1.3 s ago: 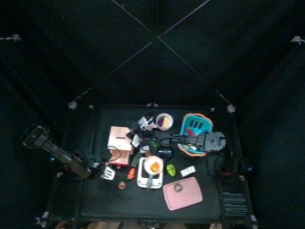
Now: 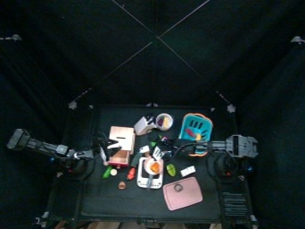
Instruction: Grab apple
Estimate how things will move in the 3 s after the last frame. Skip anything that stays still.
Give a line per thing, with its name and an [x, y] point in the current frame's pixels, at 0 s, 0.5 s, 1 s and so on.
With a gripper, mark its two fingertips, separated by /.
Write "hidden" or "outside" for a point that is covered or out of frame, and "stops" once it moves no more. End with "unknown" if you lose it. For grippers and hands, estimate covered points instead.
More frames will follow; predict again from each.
left gripper: [122, 147]/[119, 142] [121, 144]/[117, 139] [120, 142]/[116, 138] stops
right gripper: [149, 153]/[151, 146] [153, 151]/[157, 143] [157, 150]/[160, 141] [159, 150]/[161, 141] stops

